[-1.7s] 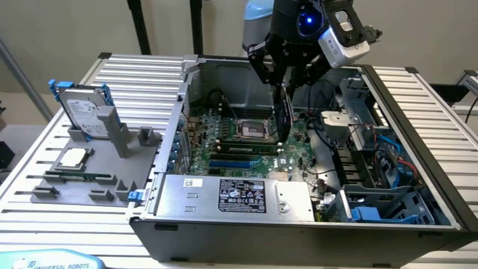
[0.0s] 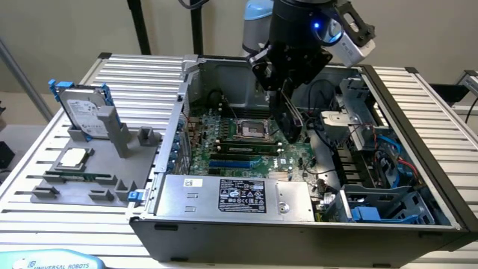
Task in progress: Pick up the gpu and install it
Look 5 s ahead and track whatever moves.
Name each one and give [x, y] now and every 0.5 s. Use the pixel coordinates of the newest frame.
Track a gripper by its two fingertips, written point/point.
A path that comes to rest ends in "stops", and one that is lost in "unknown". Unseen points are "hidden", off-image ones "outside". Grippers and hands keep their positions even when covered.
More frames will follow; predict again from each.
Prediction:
graphics card with black cooler: [280, 109] [279, 109] [278, 109] [277, 110] [275, 110] [274, 110] [273, 110] stops
gripper: [284, 102]/[275, 104] [283, 103]/[274, 106] [282, 104]/[274, 107] [281, 105]/[273, 109] [280, 106]/[273, 110] [279, 106]/[273, 111] [278, 107]/[273, 111] stops

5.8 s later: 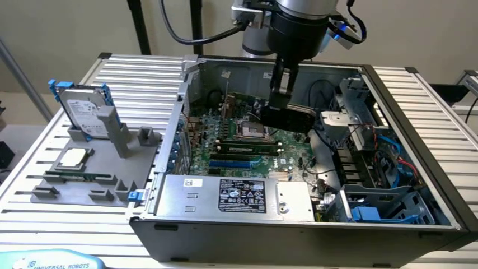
graphics card with black cooler: [270, 113] [268, 115] [262, 117] [252, 120] [248, 124] [245, 129] [243, 134] [240, 139] [238, 141] [235, 143] [232, 145]
gripper: [273, 109]/[273, 115] [272, 111]/[272, 117] [265, 113]/[265, 120] [254, 115]/[254, 122] [249, 120]/[248, 126] [248, 125]/[247, 132] [247, 130]/[246, 137] [245, 135]/[244, 142] [239, 138]/[239, 145] [237, 141]/[237, 148] [235, 143]/[235, 149]

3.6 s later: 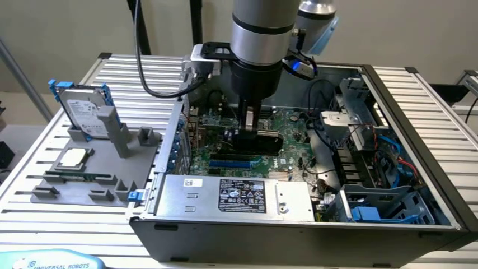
graphics card with black cooler: [240, 140] [237, 142] [235, 143] [232, 145] [229, 147] [229, 148] [228, 149] stops
gripper: [243, 136]/[243, 142] [239, 139]/[239, 146] [236, 141]/[236, 148] [235, 143]/[235, 150] [234, 144]/[234, 151] [233, 145]/[233, 151] [232, 145]/[232, 152] stops

